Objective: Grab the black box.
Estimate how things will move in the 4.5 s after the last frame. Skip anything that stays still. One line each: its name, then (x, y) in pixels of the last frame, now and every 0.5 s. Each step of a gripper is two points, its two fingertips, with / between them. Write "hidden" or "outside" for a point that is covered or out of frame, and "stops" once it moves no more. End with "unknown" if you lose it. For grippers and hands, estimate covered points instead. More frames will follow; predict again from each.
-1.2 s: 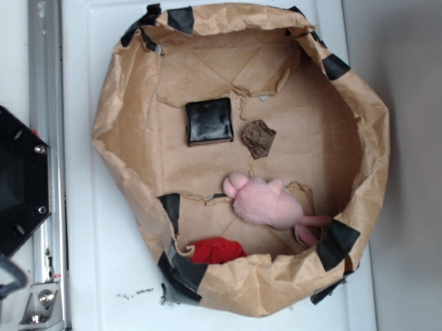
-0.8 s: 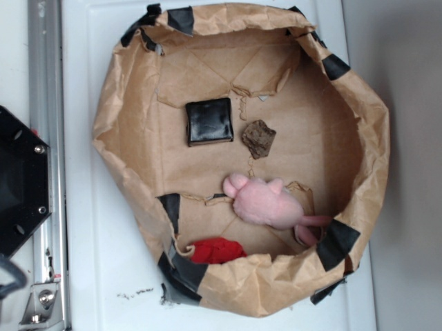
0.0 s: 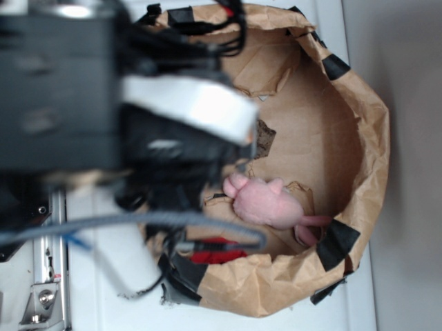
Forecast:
robot gripper: (188, 109)/(185, 181) (233, 76)/(231, 144) (242, 77)/(240, 145) (232, 65)/(229, 130) (222, 66)/(220, 129) (213, 66)/(210, 128) (209, 83)/(205, 142) (209, 97)/(206, 150) (209, 100)/(207, 143) (211, 97)/(205, 141)

